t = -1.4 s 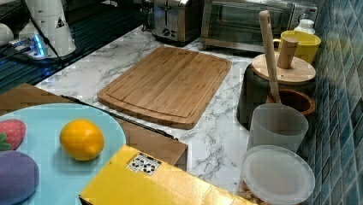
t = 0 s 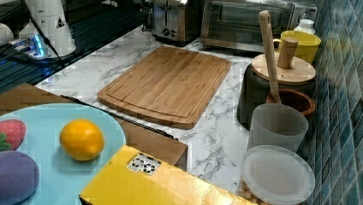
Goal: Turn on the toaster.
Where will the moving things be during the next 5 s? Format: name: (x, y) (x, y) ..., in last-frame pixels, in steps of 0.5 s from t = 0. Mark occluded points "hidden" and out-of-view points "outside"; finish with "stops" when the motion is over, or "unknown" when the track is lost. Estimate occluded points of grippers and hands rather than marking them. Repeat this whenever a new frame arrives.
black toaster lever: (164, 7) (164, 7) (164, 7) (164, 7) (164, 7) (164, 7) (164, 9) (164, 15) (164, 20) stops

